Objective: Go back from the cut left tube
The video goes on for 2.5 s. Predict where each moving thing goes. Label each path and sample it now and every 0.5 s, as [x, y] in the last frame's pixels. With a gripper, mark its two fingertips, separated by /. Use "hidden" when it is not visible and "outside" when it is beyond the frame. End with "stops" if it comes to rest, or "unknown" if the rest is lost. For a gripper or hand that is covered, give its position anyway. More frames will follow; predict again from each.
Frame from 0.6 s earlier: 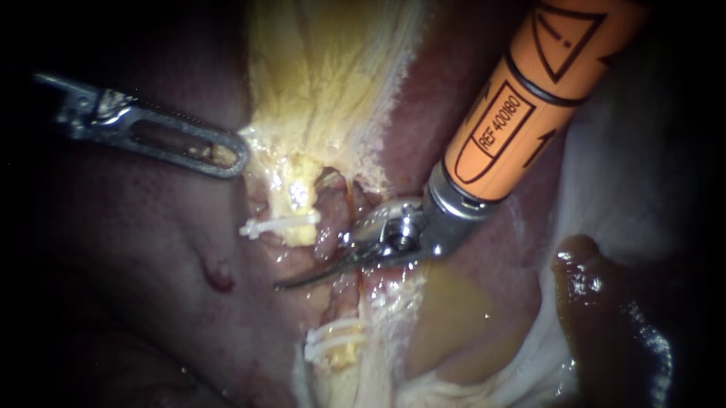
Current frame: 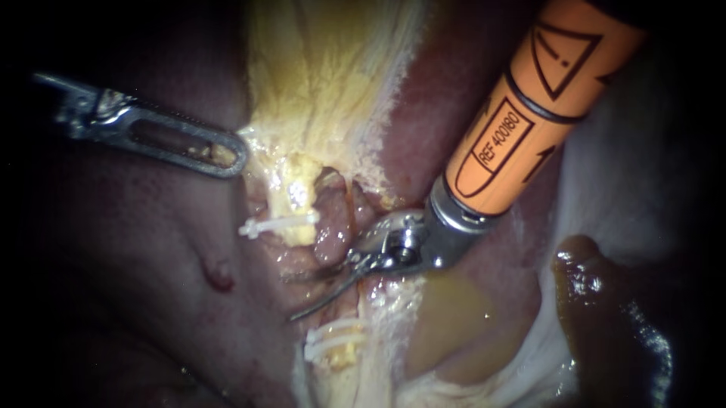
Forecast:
yellow gallbladder with clipped duct: [322, 102] [322, 102] [322, 102] [326, 102] [335, 103] [353, 107]
left gripper (fenestrated forceps): [246, 158]/[243, 164] [245, 157]/[242, 164] [244, 157]/[241, 163] [250, 158]/[247, 165] [265, 162]/[262, 169] [320, 176]/[315, 184]
right gripper (curved scissors): [278, 282]/[289, 320] [339, 253]/[349, 301] [400, 225]/[408, 283] [442, 207]/[449, 271] [454, 205]/[462, 270] [457, 205]/[465, 270]

